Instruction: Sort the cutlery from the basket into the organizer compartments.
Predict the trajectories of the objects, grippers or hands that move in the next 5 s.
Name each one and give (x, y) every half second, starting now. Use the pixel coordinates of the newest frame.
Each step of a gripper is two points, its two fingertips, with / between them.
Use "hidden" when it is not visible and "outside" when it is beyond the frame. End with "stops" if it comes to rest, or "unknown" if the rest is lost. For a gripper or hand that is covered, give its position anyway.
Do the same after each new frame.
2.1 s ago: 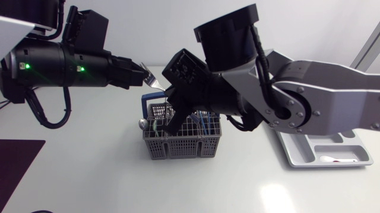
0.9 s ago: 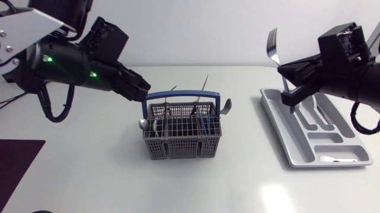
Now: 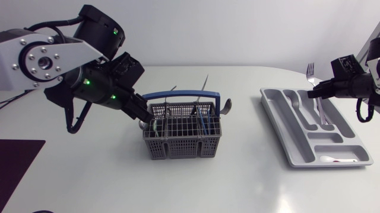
metal fork: (316, 93) (316, 100) (314, 106) (310, 110) (308, 111) (308, 111) (308, 111) (308, 111) (308, 111) hidden hidden
small metal spoon: (146, 129) (146, 129) (146, 129) (146, 129) (146, 129) (147, 128) (150, 127) (144, 122) (138, 117) (136, 113) (135, 107)
robot's left gripper: (140, 109)/(146, 113) (134, 114)/(139, 118) (132, 119)/(137, 123) (132, 121)/(137, 125) (141, 127)/(146, 130) (142, 130)/(145, 131) (147, 128)/(148, 128) (142, 122)/(142, 122) (136, 117)/(136, 117) (134, 114)/(134, 114) (136, 108)/(136, 108)
robot's right gripper: (313, 90)/(314, 90) (317, 98)/(317, 98) (312, 108)/(313, 108) (306, 113)/(313, 113) (304, 106)/(319, 104) (286, 102)/(302, 97) (272, 100)/(289, 91) (257, 101)/(272, 90) (217, 119)/(230, 102) (197, 139)/(208, 118) (187, 150)/(197, 127)

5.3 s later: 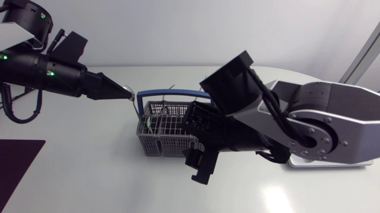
small metal spoon: (134, 103) (135, 99) (162, 122) (181, 147) (191, 148) (196, 148) (199, 154) (220, 136) (275, 123) (314, 132) (336, 141)
robot's left gripper: (131, 101)/(131, 101) (132, 99)/(132, 99) (159, 129)/(159, 129) (174, 157)/(174, 157) (187, 158)/(187, 158) (193, 156)/(193, 156) (193, 157)/(193, 159) (184, 120)/(185, 140) (164, 108)/(171, 125) (158, 110)/(165, 126) (154, 111)/(162, 127)
robot's right gripper: (183, 155)/(193, 131) (178, 156)/(188, 130) (181, 150)/(189, 123) (189, 165)/(192, 136) (195, 166)/(195, 145) (196, 164)/(196, 154) (196, 163)/(196, 162) (217, 145)/(217, 145) (273, 128)/(273, 128) (316, 133)/(316, 133) (337, 145)/(337, 145)

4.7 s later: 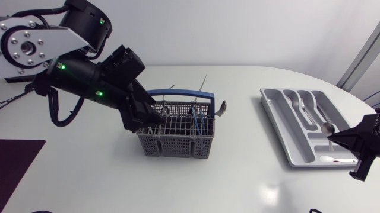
small metal spoon: (329, 135) (340, 145) (341, 147) (331, 156) stops
robot's left gripper: (156, 110)/(163, 126) (153, 110)/(161, 126) (151, 110)/(159, 126) (148, 111)/(156, 128) (143, 111)/(152, 128) (135, 114)/(146, 130) (141, 115)/(153, 128) (144, 119)/(150, 126) (145, 122)/(147, 124) (146, 120)/(146, 121) (143, 113)/(144, 113)
robot's right gripper: (326, 139)/(326, 139) (338, 149)/(338, 149) (344, 151)/(344, 151) (338, 156)/(340, 152) (340, 146)/(348, 133) (310, 136)/(320, 118) (282, 133)/(294, 114) (271, 136)/(283, 116) (270, 140)/(281, 120) stops

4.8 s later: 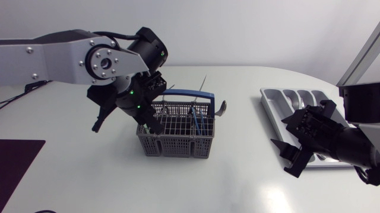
green plastic spoon: (148, 128) (144, 115) (140, 102) (151, 101) (178, 101) (198, 102) (204, 104) (205, 104) (205, 105) (225, 113) (273, 125)
robot's left gripper: (145, 119)/(145, 120) (141, 105)/(141, 105) (134, 87)/(134, 87) (141, 82)/(141, 82) (171, 87)/(171, 87) (188, 88)/(189, 88) (196, 92)/(196, 92) (196, 92)/(196, 92) (194, 92)/(195, 92) (163, 58)/(178, 60) (157, 61)/(178, 70)
robot's right gripper: (270, 142)/(282, 123) (270, 142)/(281, 123) (268, 143)/(279, 123) (250, 134)/(263, 112) (219, 123)/(233, 102) (202, 115)/(216, 95) (195, 106)/(203, 95) (197, 105)/(199, 102) (198, 105)/(199, 104) (210, 112)/(211, 110) (265, 123)/(265, 121)

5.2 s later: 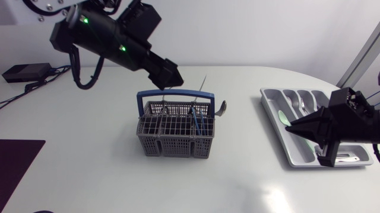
green plastic spoon: (296, 131) (328, 142) (346, 147) (346, 151) (343, 154) (340, 156) stops
robot's left gripper: (163, 74)/(183, 90) (179, 104)/(194, 129) (181, 108)/(195, 135) (182, 110)/(196, 137) (184, 111)/(198, 139) (185, 117)/(199, 142) (183, 113)/(198, 131) (189, 118)/(198, 127) (192, 117)/(195, 120) (191, 115)/(196, 119) (194, 117)/(196, 118)
robot's right gripper: (284, 129)/(284, 128) (320, 141)/(320, 140) (336, 148)/(336, 147) (337, 150)/(337, 149) (331, 159)/(331, 153) (328, 155)/(329, 140) (310, 163)/(312, 145) (300, 172)/(302, 152) (297, 175)/(299, 155) stops

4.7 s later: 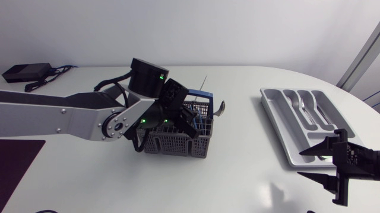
robot's left gripper: (192, 116)/(195, 119) (191, 117)/(192, 118) (186, 108)/(188, 109) (185, 96)/(188, 99) (178, 110)/(186, 121) (181, 114)/(189, 126) (181, 116)/(189, 127) (185, 119)/(191, 128) (188, 123)/(190, 126) (194, 125)/(194, 126) (192, 125)/(192, 125)
robot's right gripper: (296, 175)/(298, 155) (295, 175)/(296, 155) (290, 172)/(292, 152) (283, 170)/(286, 149) (281, 173)/(283, 152) stops

